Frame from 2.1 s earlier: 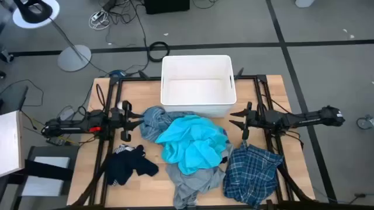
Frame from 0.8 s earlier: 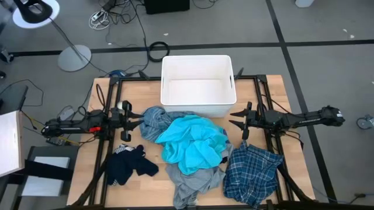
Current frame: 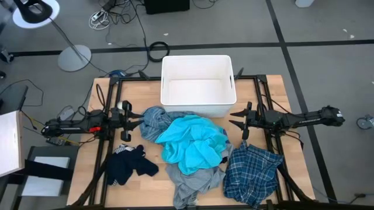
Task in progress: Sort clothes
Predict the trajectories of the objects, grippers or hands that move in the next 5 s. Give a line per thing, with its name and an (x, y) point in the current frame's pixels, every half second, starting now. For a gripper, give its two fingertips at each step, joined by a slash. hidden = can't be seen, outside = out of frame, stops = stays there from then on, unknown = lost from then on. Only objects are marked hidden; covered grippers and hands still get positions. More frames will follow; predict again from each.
robot's left gripper: (144, 117)/(144, 121) (144, 117)/(144, 121) (144, 117)/(144, 121) (144, 117)/(144, 121) (144, 118)/(144, 122) (144, 119)/(142, 122) (152, 116)/(152, 120) (174, 131)/(173, 136) (188, 136)/(187, 143) (192, 137)/(191, 146) (194, 144)/(194, 145)

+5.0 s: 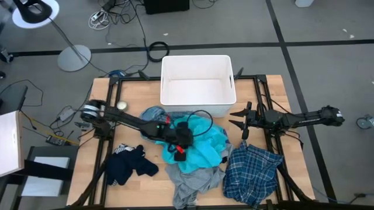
turquoise garment: (195, 142) (203, 119) (198, 59) (196, 86) (197, 90) stops
navy garment with striped trim: (129, 164) (129, 164) (129, 164) (129, 164) (129, 164) (129, 164) (129, 164) (134, 161) (144, 151) (171, 100) (181, 83)
robot's left gripper: (194, 144)/(194, 145) (197, 102)/(197, 102) (184, 43)/(184, 43) (191, 64)/(192, 66) (172, 79)/(173, 84) (152, 115)/(152, 121) (136, 145)/(137, 150) (136, 155)/(137, 158) (141, 144)/(141, 144) (145, 70)/(145, 70) (188, 45)/(188, 45)

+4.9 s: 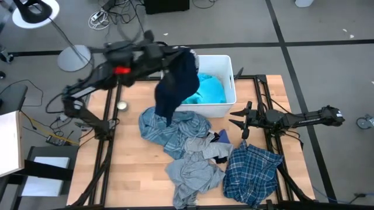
navy garment with striped trim: (178, 82) (196, 85) (196, 90) stops
gray sock: (198, 143) (198, 143) (198, 143) (198, 143) (198, 143) (198, 143) (198, 143) (198, 143) (198, 143) (198, 129) (201, 87)
robot's left gripper: (183, 48)/(183, 48) (195, 59)/(195, 59) (197, 78)/(197, 82) (179, 83)/(179, 87) (188, 118)/(187, 123) (171, 126)/(171, 130) (163, 129)/(163, 133) stops
robot's right gripper: (229, 120)/(230, 114) (229, 120)/(230, 114) (229, 120)/(230, 114) (229, 120)/(230, 114) (229, 120)/(230, 114) (232, 116)/(231, 111) (225, 120)/(225, 113) (210, 138)/(210, 131) (210, 143)/(210, 139) (206, 120)/(206, 120) (204, 51)/(204, 51)

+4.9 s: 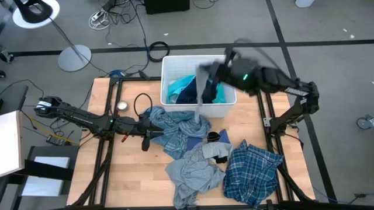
gray sock: (200, 89) (204, 85) (206, 97) stops
gray sock: (219, 151) (219, 151) (219, 151) (219, 151) (218, 150) (211, 146) (198, 125) (199, 72) (211, 92) stops
blue sock: (193, 143) (193, 143) (193, 143) (193, 143) (193, 143) (193, 143) (193, 143) (193, 143) hidden hidden (189, 127)
robot's left gripper: (164, 130)/(164, 134) (164, 132)/(164, 136) (164, 132)/(164, 136) (164, 132)/(164, 136) (164, 132)/(164, 135) (164, 131)/(164, 135) (175, 132)/(175, 136) (191, 138)/(191, 142) (196, 142)/(196, 145) (195, 137)/(195, 137) (191, 126)/(191, 126)
robot's right gripper: (201, 65)/(201, 65) (198, 61)/(199, 59) (216, 98)/(219, 92) (220, 146)/(222, 139) (218, 155)/(218, 150) (212, 146)/(212, 146) (201, 121)/(201, 121) (203, 64)/(203, 64) (207, 62)/(210, 58) (207, 73)/(210, 68) (229, 93)/(231, 89)

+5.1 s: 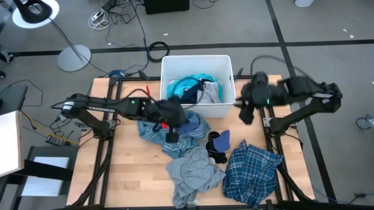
blue sock: (189, 127) (186, 91) (183, 84) (179, 92) (177, 96) stops
blue sock: (221, 141) (221, 141) (223, 133) (225, 122) (224, 96) (215, 87) (213, 97) (216, 98) stops
black striped sock: (216, 146) (216, 146) (216, 146) (216, 146) (216, 146) (216, 146) (216, 146) (213, 139) (203, 116) (188, 80) (185, 86)
black striped sock: (217, 153) (217, 153) (217, 153) (217, 153) (217, 153) (217, 153) (217, 152) (216, 151) (216, 151) (216, 149) (216, 124)
robot's left gripper: (190, 121)/(190, 121) (188, 81)/(188, 81) (183, 75)/(184, 78) (186, 107)/(187, 112) (206, 129)/(206, 133) (218, 140)/(217, 144) (213, 146)/(212, 148) (213, 139)/(213, 139) (201, 105)/(201, 105) (186, 75)/(186, 76) (183, 97)/(184, 102)
robot's right gripper: (234, 105)/(236, 101) (229, 140)/(231, 136) (226, 141)/(228, 137) (230, 133)/(230, 132) (233, 96)/(233, 96) (218, 75)/(219, 73) (217, 75)/(222, 69) (229, 83)/(234, 76) (231, 128)/(234, 121) (222, 152)/(225, 146) (222, 147)/(222, 147)

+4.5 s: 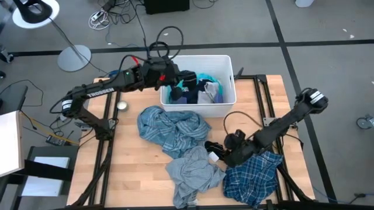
black striped sock: (188, 80) (185, 86) (183, 91) (182, 93) (182, 93) (182, 93) (182, 93) (182, 93) hidden hidden hidden
black striped sock: (216, 151) (216, 126) (217, 101) (213, 91) (207, 90) (203, 89) stops
gray shirt: (193, 176) (193, 176) (193, 176) (193, 176) (193, 176) (193, 176) (194, 176) (194, 162) (193, 103) (190, 94) (188, 91)
robot's left gripper: (186, 76)/(187, 76) (183, 94)/(184, 99) (190, 133)/(189, 139) (195, 143)/(194, 148) (195, 153)/(193, 159) (198, 151)/(197, 159) (202, 158)/(201, 164) (205, 147)/(205, 147) (197, 70)/(197, 70) (191, 46)/(192, 47) (190, 70)/(192, 75)
robot's right gripper: (222, 152)/(225, 146) (220, 148)/(221, 148) (228, 117)/(228, 116) (211, 78)/(212, 76) (216, 78)/(221, 71) (226, 83)/(231, 75) (234, 90)/(237, 83) (238, 110)/(241, 103) (227, 130)/(229, 123) (216, 144)/(217, 136) (211, 142)/(212, 135)

